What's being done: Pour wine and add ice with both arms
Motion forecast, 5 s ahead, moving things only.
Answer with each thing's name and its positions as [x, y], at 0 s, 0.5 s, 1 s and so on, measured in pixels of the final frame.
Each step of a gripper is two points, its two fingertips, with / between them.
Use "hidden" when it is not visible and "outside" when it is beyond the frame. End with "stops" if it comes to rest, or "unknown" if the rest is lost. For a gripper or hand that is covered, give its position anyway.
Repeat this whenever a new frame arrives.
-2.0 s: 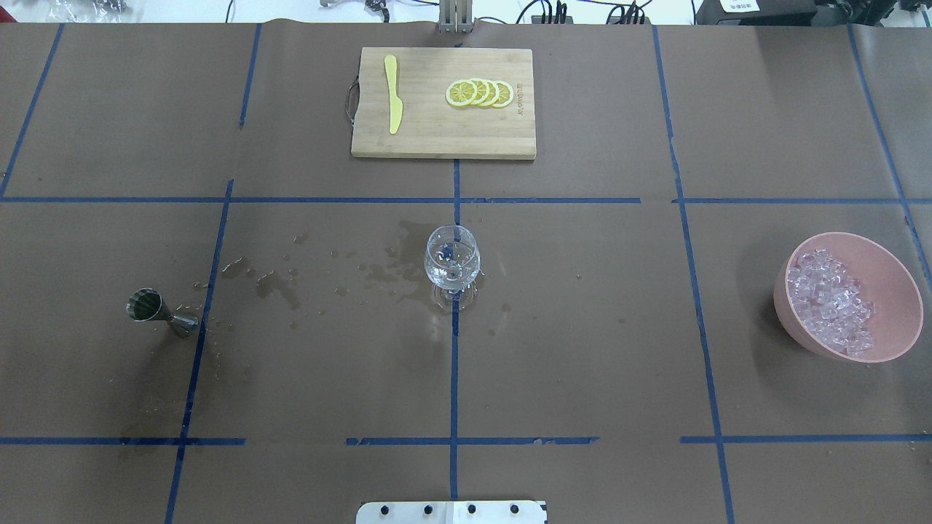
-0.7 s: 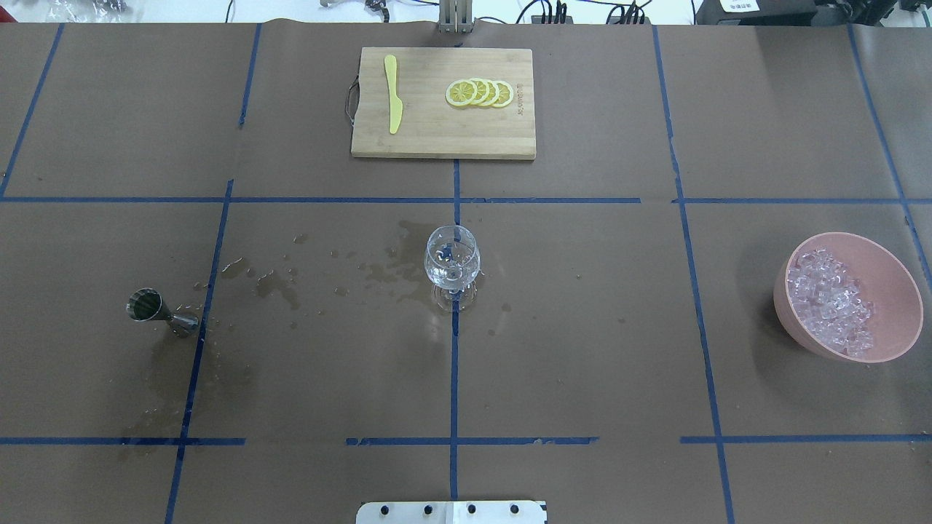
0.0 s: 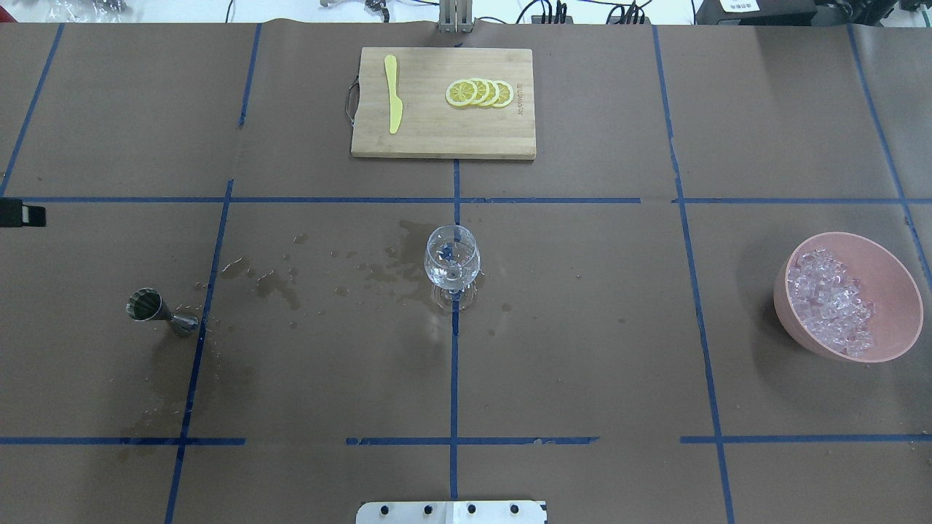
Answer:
robot's left gripper: outside/[41, 217] [37, 286]/[105, 278] [59, 341]/[128, 326] [73, 364]/[143, 353] [99, 358]/[166, 352] [128, 354]/[191, 349] [139, 352]/[199, 347] [130, 332]/[191, 325] [147, 323]/[204, 315] [148, 316]/[201, 309] [147, 307]/[193, 300]
robot's right gripper: outside outside outside outside outside outside [926, 174]/outside [907, 182]/outside stops

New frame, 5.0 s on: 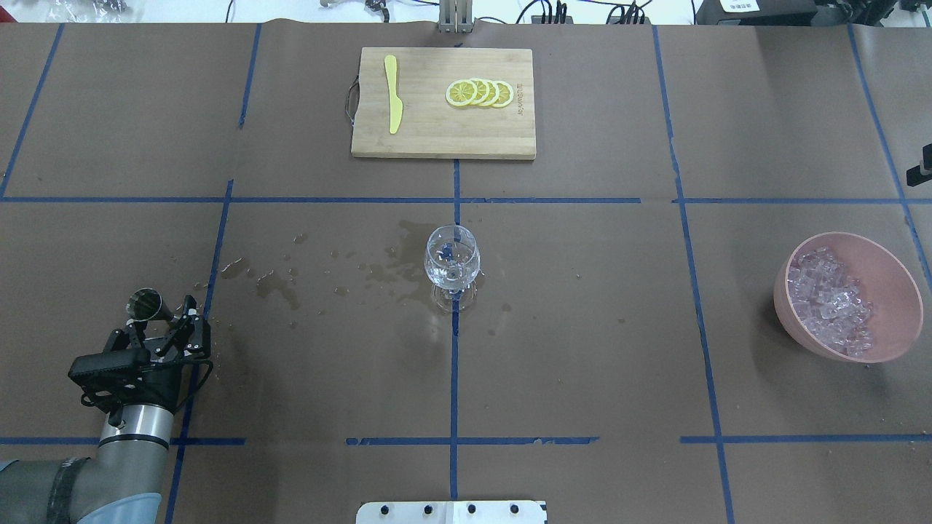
steel jigger: [163, 313] [164, 312] [165, 312] [166, 312] [165, 290] [165, 267] [166, 239] [172, 209] [191, 185] [236, 172] [291, 173]
robot's left gripper: [147, 306]/[192, 300] [151, 306]/[192, 300] [157, 305]/[189, 300] [163, 302]/[184, 299] [171, 294]/[184, 292] [169, 271]/[183, 269] [169, 229]/[185, 228] [174, 195]/[189, 193] [202, 178]/[218, 176] [242, 165]/[258, 166] [293, 166]/[310, 170]
robot's right gripper: [902, 184]/outside [903, 184]/outside [904, 186]/outside [904, 186]/outside [905, 186]/outside [905, 187]/outside [907, 192]/outside [904, 193]/outside [903, 193]/outside [900, 194]/outside [886, 205]/outside

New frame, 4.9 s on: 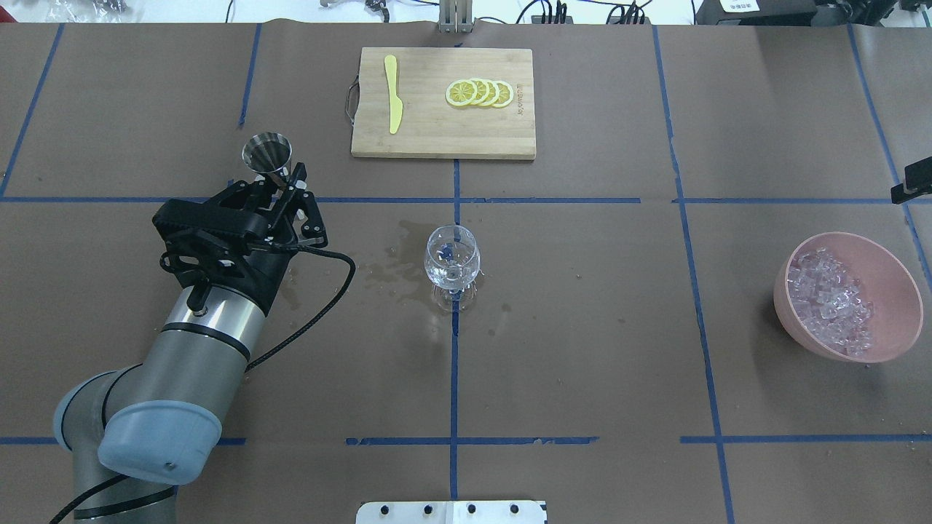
steel jigger: [281, 170] [325, 181] [359, 188] [379, 195] [384, 203] [389, 211] stops
robot's left gripper: [284, 165]/[301, 168] [328, 178]/[344, 182] [358, 183]/[374, 189] [374, 188]/[389, 195] [383, 202]/[397, 210] [385, 206]/[397, 215] [387, 202]/[398, 212] [387, 194]/[396, 205] stops
robot's right gripper: [889, 201]/outside [882, 229]/outside [868, 251]/[930, 253] [856, 265]/[918, 265] [853, 268]/[915, 267] [852, 268]/[914, 267] [851, 268]/[913, 267] [847, 270]/[909, 270] stops

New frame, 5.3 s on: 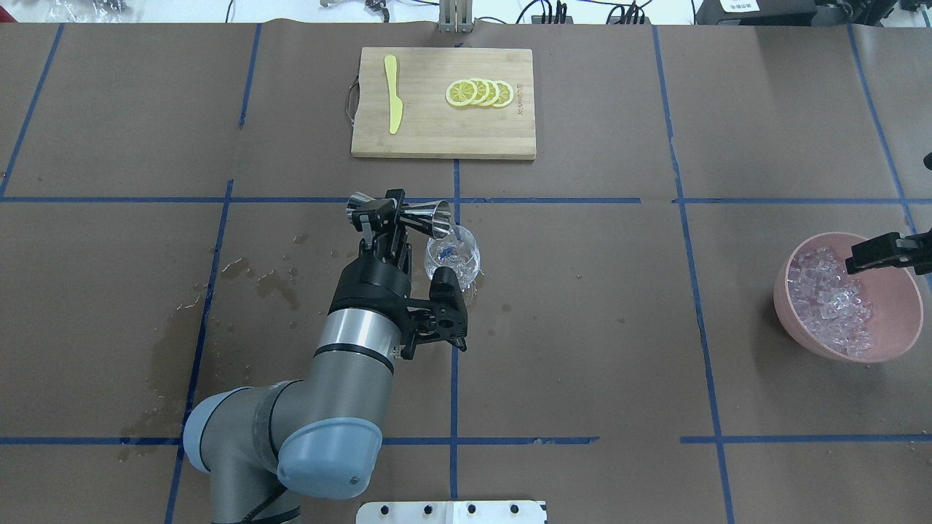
steel jigger: [402, 214] [405, 210] [401, 211] [402, 207] [399, 205] [391, 204] [354, 208] [311, 216] [253, 222] [191, 225] [135, 221]
robot's left gripper: [397, 192]/[401, 204] [403, 188]/[405, 200] [400, 188]/[401, 200] [400, 185]/[403, 197] [392, 186]/[398, 197] [384, 183]/[395, 194] [356, 186]/[370, 195] [309, 198]/[324, 206] [256, 207]/[271, 214] [199, 209]/[215, 215] [137, 205]/[154, 212]
robot's right gripper: [843, 270]/[905, 270] [843, 269]/[905, 270] [842, 269]/[904, 269] [842, 269]/[904, 269] [841, 268]/[903, 268] [841, 268]/[903, 268] [841, 268]/[902, 268] [841, 267]/[903, 267] [838, 271]/[900, 270] [828, 285]/[889, 281] [821, 293]/[881, 287]

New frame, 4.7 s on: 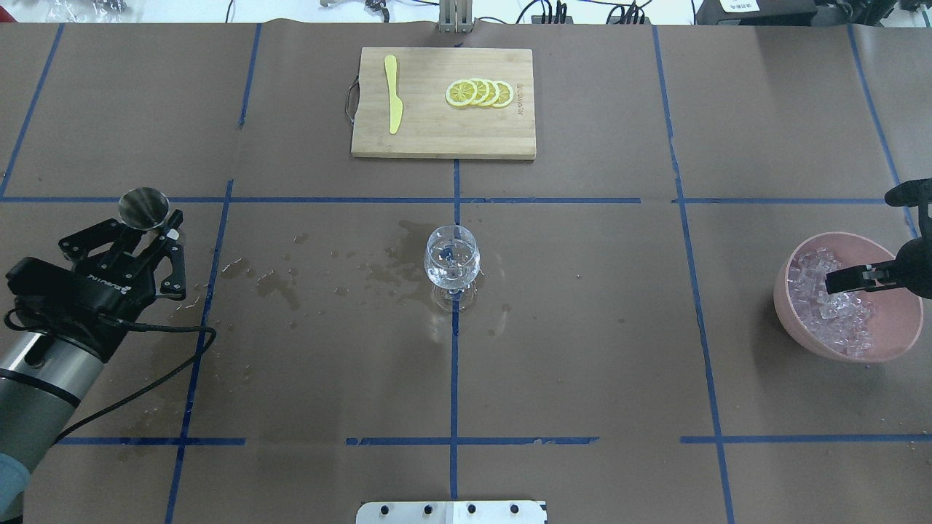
steel jigger: [156, 221] [114, 220] [97, 218] [83, 217] [79, 217] [79, 217] [79, 217] [78, 229] [78, 244] [81, 260] [105, 275]
clear ice cube: [834, 301] [834, 301] [834, 301] [834, 301] [834, 301] [834, 301] [838, 299] [843, 291] [843, 281] [840, 272] [836, 263]
robot's left gripper: [165, 207]/[181, 213] [122, 205]/[139, 212] [109, 203]/[126, 210] [93, 204]/[110, 210] [90, 204]/[107, 211] [90, 204]/[107, 211] [90, 204]/[108, 211] [92, 217]/[109, 222] [90, 233]/[105, 235] [97, 250]/[111, 252] [136, 275]/[149, 276]
robot's right gripper: [824, 289]/[884, 283] [818, 299]/[877, 292] [811, 299]/[866, 292] [808, 295]/[851, 289] [812, 296]/[849, 290] [822, 295]/[838, 292] [828, 294]/[839, 291] [833, 285]/[845, 282] [833, 274]/[845, 272] [828, 262]/[840, 261] [828, 251]/[840, 250]

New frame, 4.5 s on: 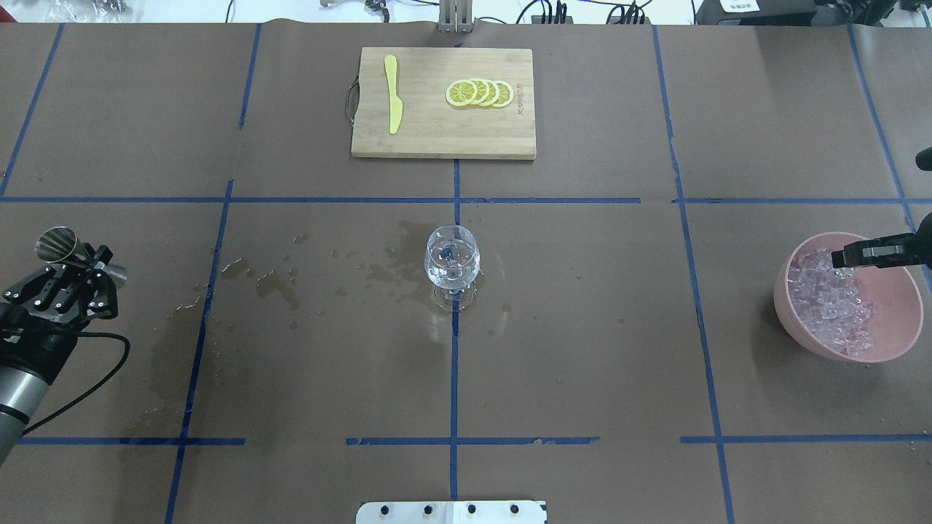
steel jigger: [80, 259] [104, 274] [127, 289] [151, 305] [155, 306] [157, 309] [162, 311] stops
clear ice cube: [840, 272] [836, 264] [832, 255] [827, 247] [824, 243] [817, 236] [816, 235] [814, 233] [809, 229] [805, 225] [803, 223]
robot's left gripper: [96, 248]/[110, 250] [135, 274]/[148, 275] [152, 288]/[165, 289] [162, 293]/[175, 295] [162, 294]/[175, 296] [165, 296]/[178, 297] [168, 298]/[181, 300] [162, 299]/[187, 302] [156, 302]/[199, 308] [148, 308]/[204, 319] [127, 313]/[182, 327]
robot's right gripper: [828, 262]/[840, 261] [828, 251]/[840, 251] [822, 244]/[834, 244] [815, 236]/[826, 236] [811, 232]/[822, 233] [804, 226]/[816, 227] [802, 225]/[814, 226] [802, 224]/[814, 225] [797, 220]/[809, 221] [791, 214]/[802, 215] [790, 213]/[802, 214]

